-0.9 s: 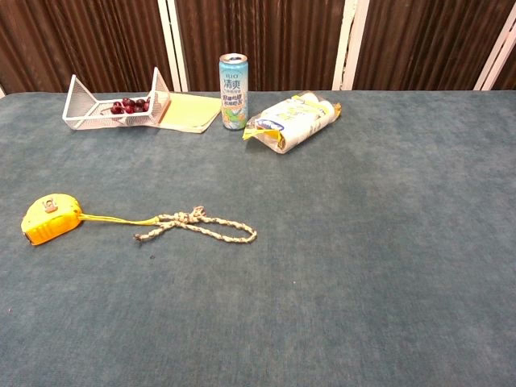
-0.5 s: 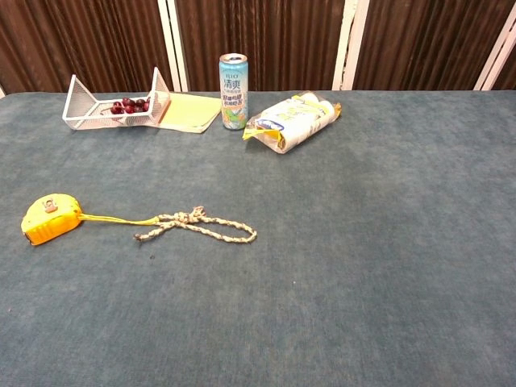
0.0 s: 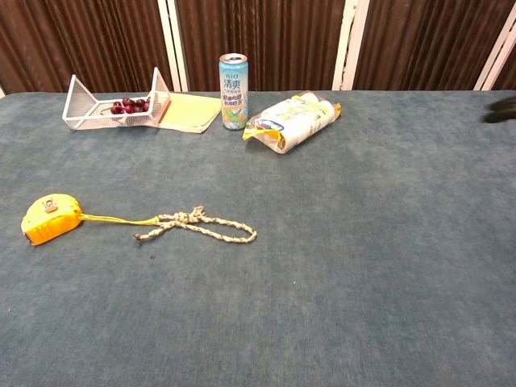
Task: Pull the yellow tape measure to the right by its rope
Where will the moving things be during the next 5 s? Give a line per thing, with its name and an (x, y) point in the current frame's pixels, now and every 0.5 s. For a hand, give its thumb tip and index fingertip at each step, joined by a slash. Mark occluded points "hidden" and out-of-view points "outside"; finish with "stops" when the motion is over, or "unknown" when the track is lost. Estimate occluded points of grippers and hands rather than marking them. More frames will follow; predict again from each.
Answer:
yellow tape measure: (52, 219) (52, 219) (52, 219) (52, 219) (52, 219) (53, 219) (67, 220) (124, 222) (240, 219) (369, 216) (411, 217)
braided rope loop: (196, 225) (196, 225) (196, 225) (196, 225) (196, 226) (198, 229) (216, 228) (276, 208) (396, 187) hidden (511, 209)
five-fingered robot hand: (514, 198)/(484, 120) (322, 245)/(260, 175) (281, 250)/(246, 209) (256, 253)/(240, 232) (254, 252)/(244, 238) (255, 252)/(253, 243) (275, 241)/(278, 236) (336, 209)/(339, 205) (395, 185)/(397, 179) outside (514, 198)/(493, 125)

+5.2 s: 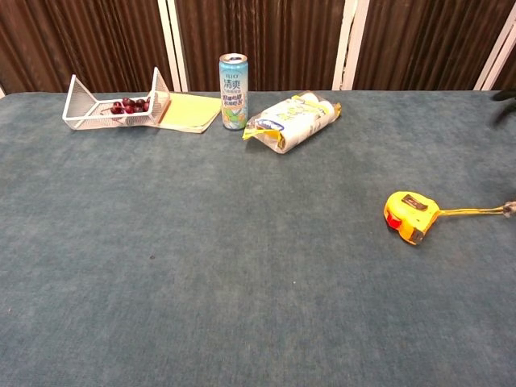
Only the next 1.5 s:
five-fingered robot hand: (514, 198)/(493, 125) (514, 198)/(453, 105) outside outside

